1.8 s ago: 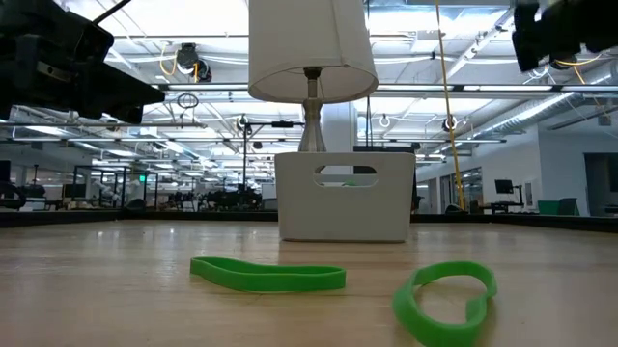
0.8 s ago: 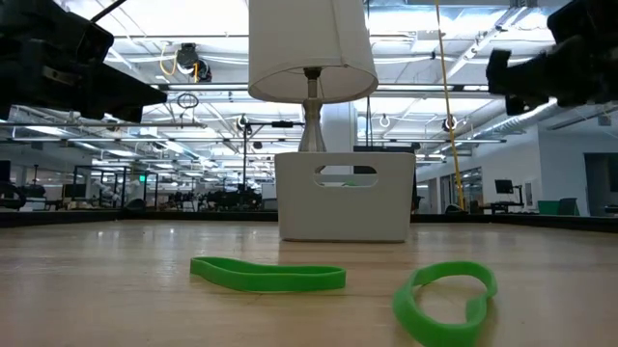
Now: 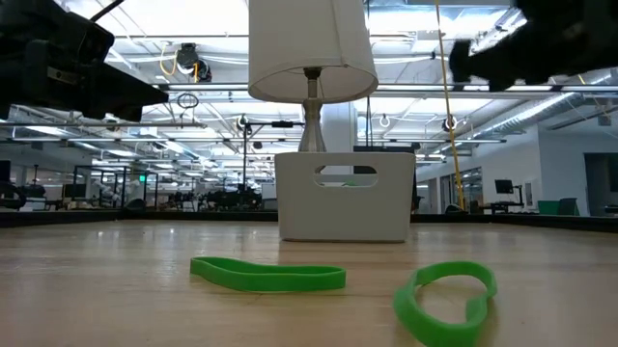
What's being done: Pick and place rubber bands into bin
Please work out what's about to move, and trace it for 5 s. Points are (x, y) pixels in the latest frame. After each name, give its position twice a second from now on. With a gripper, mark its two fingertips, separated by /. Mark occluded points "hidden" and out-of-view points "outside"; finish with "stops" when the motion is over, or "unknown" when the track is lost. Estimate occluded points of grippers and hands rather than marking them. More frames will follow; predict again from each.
robot's left gripper: (167, 99)/(164, 98) (167, 98)/(165, 97) (167, 99)/(165, 98) (168, 99)/(165, 98) (168, 99)/(165, 98) (167, 102)/(165, 101) (167, 102)/(164, 102) (167, 107)/(165, 106) (168, 103)/(166, 102) (167, 110)/(164, 109) (165, 115)/(163, 115)
robot's right gripper: (460, 58)/(460, 58) (378, 97)/(378, 97) (354, 150)/(354, 150) (355, 168)/(354, 168) (356, 168)/(351, 167) (352, 119)/(348, 123) (356, 86)/(356, 86) (419, 44)/(419, 44) (463, 46)/(463, 46) (467, 63)/(467, 63) (485, 46)/(485, 46)

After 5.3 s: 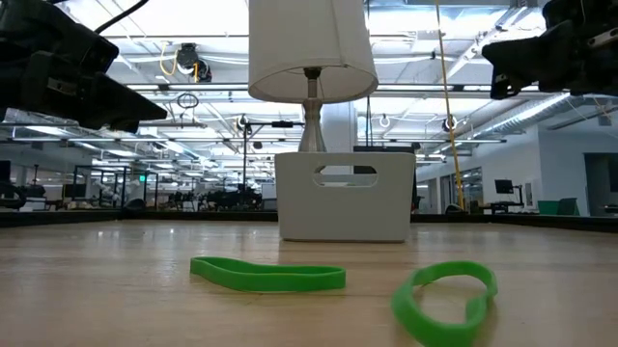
green rubber band: (267, 275) (267, 275) (267, 275) (267, 275) (267, 275) (263, 274) (244, 239) (212, 151) (180, 64) (175, 76) (242, 83)
robot's left gripper: (165, 116)/(163, 115) (157, 99)/(156, 98) (201, 55)/(200, 55) (247, 104)/(236, 103) (298, 211)/(223, 240) (262, 304)/(196, 345) (229, 270)/(226, 271) outside (182, 31)/(182, 31) (172, 75)/(172, 75) (230, 72)/(230, 72)
robot's right gripper: (488, 51)/(488, 51) (488, 54)/(488, 54) (488, 56)/(488, 56) (488, 57)/(488, 57) (488, 57)/(488, 57) (488, 56)/(488, 56) (488, 56)/(488, 56) (488, 56)/(488, 56) (488, 56)/(488, 56) (478, 63)/(478, 63) (477, 67)/(477, 67)

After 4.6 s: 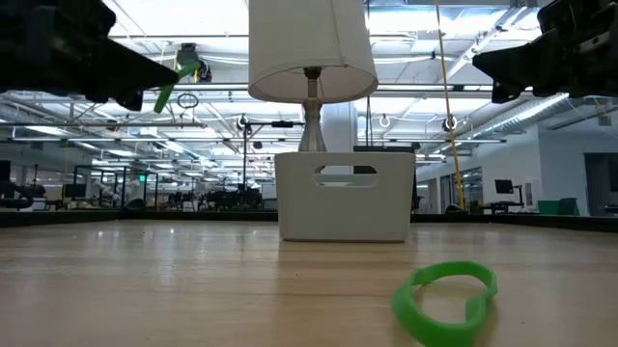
green rubber band: (175, 84) (258, 82) (320, 138) (353, 180) hidden hidden hidden hidden hidden hidden hidden
robot's left gripper: (177, 77)/(177, 77) (253, 70)/(253, 70) (350, 134)/(350, 134) (356, 169)/(358, 167) (346, 149)/(349, 146) (274, 35)/(274, 35) (191, 37)/(191, 37) (172, 59)/(172, 59) (160, 63)/(160, 63) (163, 53)/(161, 53) (163, 64)/(160, 63)
robot's right gripper: (478, 63)/(478, 63) (476, 70)/(476, 70) (476, 71)/(476, 71) (476, 72)/(476, 72) (476, 74)/(476, 74) (476, 72)/(476, 72) (476, 74)/(476, 74) (475, 74)/(475, 74) (475, 80)/(475, 80) (473, 61)/(472, 61) (487, 44)/(458, 62)

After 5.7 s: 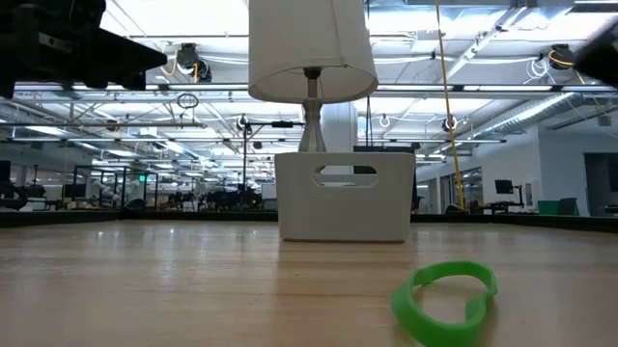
green rubber band: hidden hidden hidden hidden (538, 31) (521, 57) (494, 79) (421, 103) (366, 144) hidden hidden
robot's left gripper: (166, 61)/(163, 60) (166, 59)/(163, 58) (166, 59)/(163, 58) (166, 61)/(163, 60) (167, 63)/(164, 63) (167, 65)/(164, 64) (167, 66)/(164, 66) (169, 69)/(166, 69) stops
robot's right gripper: outside outside outside outside (521, 33)/(521, 33) (516, 62)/(516, 62) (506, 78)/(506, 78) (428, 64)/(428, 64) (369, 132)/(369, 132) (366, 140)/(365, 141) (366, 117)/(362, 122)

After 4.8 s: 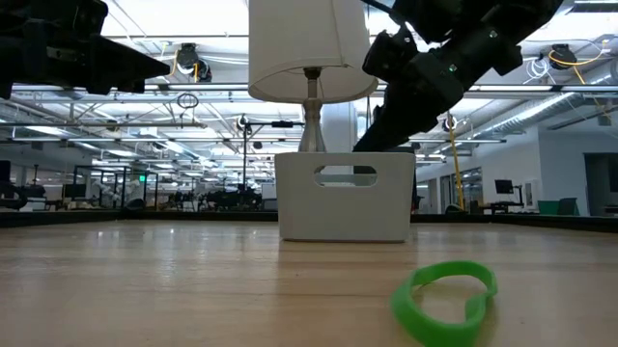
green rubber band: (445, 303) (445, 303) (445, 303) (445, 303) (445, 303) (447, 302) (456, 296) (465, 291) (472, 287) hidden hidden
robot's left gripper: (169, 71)/(166, 71) (169, 99)/(168, 99) (178, 69)/(177, 69) (200, 78)/(199, 78) (342, 82)/(334, 79) (427, 241)/(417, 253) (451, 299)/(455, 326) (455, 253)/(455, 256) (453, 224)/(457, 238) (478, 265)/(486, 287) (473, 227)/(473, 227)
robot's right gripper: (366, 139)/(363, 143) (394, 54)/(393, 55) (458, 73)/(458, 73) (479, 56)/(479, 56) (478, 56)/(478, 56) (478, 59)/(478, 59) (478, 60)/(478, 60) (478, 64)/(478, 64) stops

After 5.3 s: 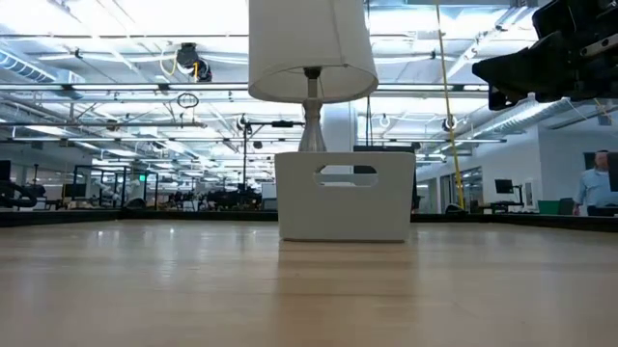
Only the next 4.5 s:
green rubber band: hidden hidden hidden (306, 102) (350, 162) hidden hidden hidden hidden hidden
robot's left gripper: outside outside (218, 22)/(218, 22) (334, 84)/(334, 84) (355, 143)/(356, 142) (309, 116)/(302, 117) (205, 26)/(205, 26) (161, 60)/(161, 60) (169, 69)/(168, 68) (168, 85)/(167, 84)
robot's right gripper: (478, 69)/(478, 69) (478, 72)/(478, 72) (477, 75)/(477, 75) (477, 72)/(477, 72) (477, 81)/(477, 81) (477, 89)/(477, 89) (473, 94)/(473, 94) (473, 80)/(473, 80) (473, 29)/(472, 30) (514, 42)/(450, 67)

